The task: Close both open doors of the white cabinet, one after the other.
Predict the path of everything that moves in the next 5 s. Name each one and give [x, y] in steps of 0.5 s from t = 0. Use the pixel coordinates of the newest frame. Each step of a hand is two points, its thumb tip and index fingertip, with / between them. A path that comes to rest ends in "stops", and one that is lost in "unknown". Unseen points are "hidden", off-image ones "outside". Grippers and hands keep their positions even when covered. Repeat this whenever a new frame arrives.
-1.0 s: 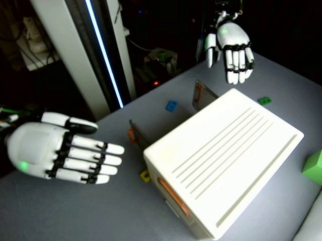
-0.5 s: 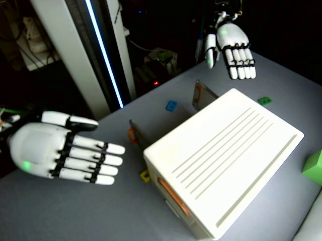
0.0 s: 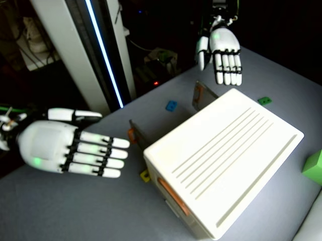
translucent cabinet door with orange handle: [205, 100] [202, 103] [200, 105] [198, 108] [197, 110] hidden hidden hidden hidden hidden hidden
translucent cabinet door with orange handle: [141, 141] [141, 141] [141, 141] [141, 141] [141, 141] [141, 141] [143, 140] [148, 138] [151, 137] hidden hidden
left robot hand: [101, 116]/[129, 144] [101, 118]/[128, 146] [101, 119]/[128, 147] [101, 120]/[128, 149] [101, 121]/[128, 149] [101, 119]/[128, 147] [103, 116]/[131, 141] [108, 112]/[138, 134] [114, 108]/[145, 127] [122, 107]/[154, 122] [130, 105]/[164, 118]
right robot hand: [202, 70]/[220, 83] [196, 72]/[212, 87] [191, 75]/[203, 91] [185, 78]/[195, 94] [182, 83]/[192, 100] [183, 84]/[193, 102] [189, 79]/[202, 95] [199, 72]/[218, 85] [206, 67]/[231, 78] stops

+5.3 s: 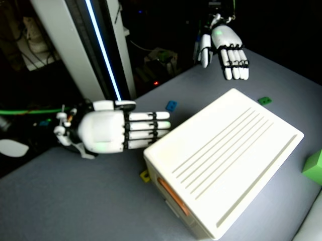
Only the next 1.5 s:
left robot hand: [135, 104]/[169, 115] [132, 98]/[166, 108] [106, 112]/[136, 139] [90, 120]/[112, 149]
right robot hand: [205, 67]/[228, 79] [204, 67]/[228, 78] [215, 61]/[248, 65] [234, 54]/[275, 50]

